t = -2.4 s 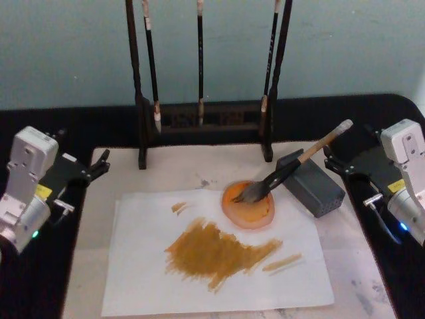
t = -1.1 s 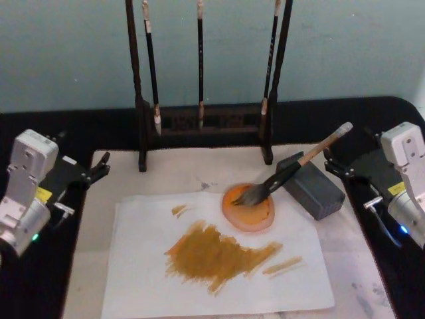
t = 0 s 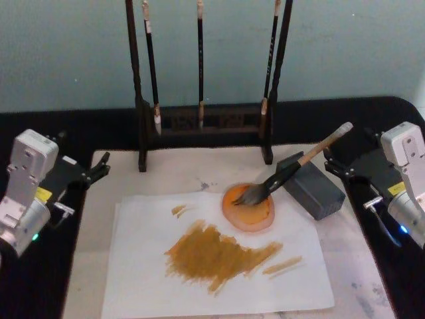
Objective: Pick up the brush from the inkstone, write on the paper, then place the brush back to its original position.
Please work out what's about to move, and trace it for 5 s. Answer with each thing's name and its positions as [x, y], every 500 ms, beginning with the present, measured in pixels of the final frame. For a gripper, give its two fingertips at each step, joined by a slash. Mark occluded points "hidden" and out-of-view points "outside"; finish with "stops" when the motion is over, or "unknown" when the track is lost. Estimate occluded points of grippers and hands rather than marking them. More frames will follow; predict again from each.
robot's right gripper: [325, 148]/[364, 126] [325, 147]/[363, 125] [327, 142]/[366, 130] [336, 138]/[365, 148] [332, 135]/[355, 152] [324, 127]/[343, 146] [323, 122]/[340, 144] [318, 124]/[334, 146] [316, 123]/[333, 145] [319, 126]/[330, 141] [323, 132]/[327, 137]

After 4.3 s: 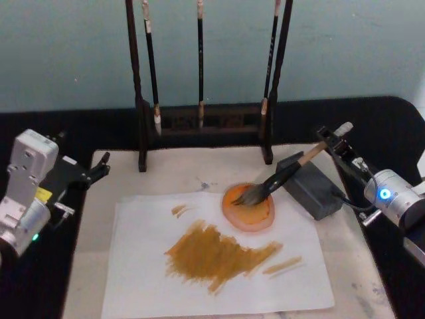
large calligraphy brush with wooden handle: [291, 166] [291, 165] [292, 164] [291, 156] [290, 143] [290, 139] [296, 151] [303, 167] [310, 183] [314, 198] [312, 208]
robot's right gripper: [317, 124]/[332, 143] [321, 129]/[328, 138] [324, 133]/[327, 137] [325, 123]/[328, 127] [321, 97]/[325, 100] [312, 89]/[317, 90] [315, 102]/[320, 101] [315, 119]/[321, 115] [316, 142]/[320, 136] [318, 158]/[323, 152] [315, 165]/[319, 159]

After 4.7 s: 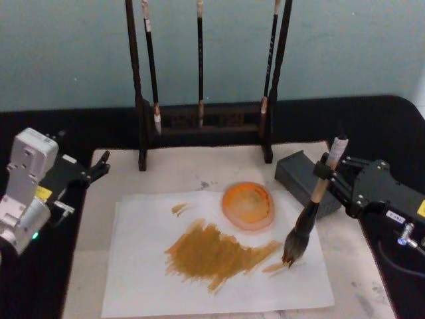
large calligraphy brush with wooden handle: [314, 203] [310, 211] [305, 220] [303, 227] [306, 228] [317, 224] [323, 214] [323, 195] [317, 164] [308, 123] [307, 124]
robot's right gripper: [317, 161]/[322, 156] [315, 167]/[319, 161] [308, 179]/[312, 172] [302, 186]/[307, 179] [303, 191]/[308, 184] [313, 188]/[318, 181] [324, 182]/[329, 175] [326, 166]/[331, 159] [328, 122]/[334, 116] [332, 78]/[337, 75] [342, 73]/[345, 73]

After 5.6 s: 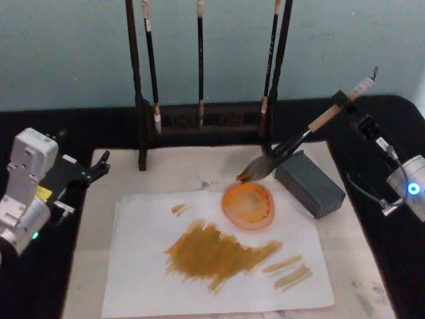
large calligraphy brush with wooden handle: [304, 133] [299, 142] [296, 151] [294, 156] [293, 161] [292, 164] stops
robot's right gripper: [340, 92]/[342, 95] [333, 106]/[335, 109] [327, 118]/[329, 121] [327, 124]/[329, 127] [326, 126]/[328, 130] [324, 128]/[326, 132] [323, 130]/[325, 134] [323, 130]/[325, 133] [320, 126]/[326, 135] [317, 122]/[329, 139] [317, 122]/[330, 140]

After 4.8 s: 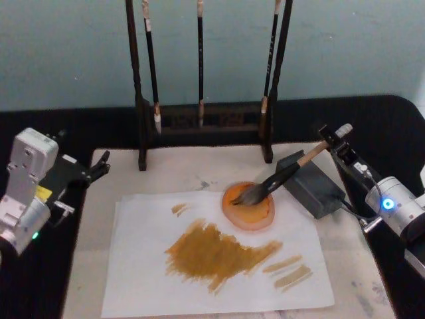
robot's right gripper: [317, 121]/[330, 140] [321, 124]/[334, 143] [332, 134]/[346, 155] [332, 135]/[348, 155] [296, 136]/[326, 137] [279, 157]/[314, 139] [279, 157]/[314, 136] stops

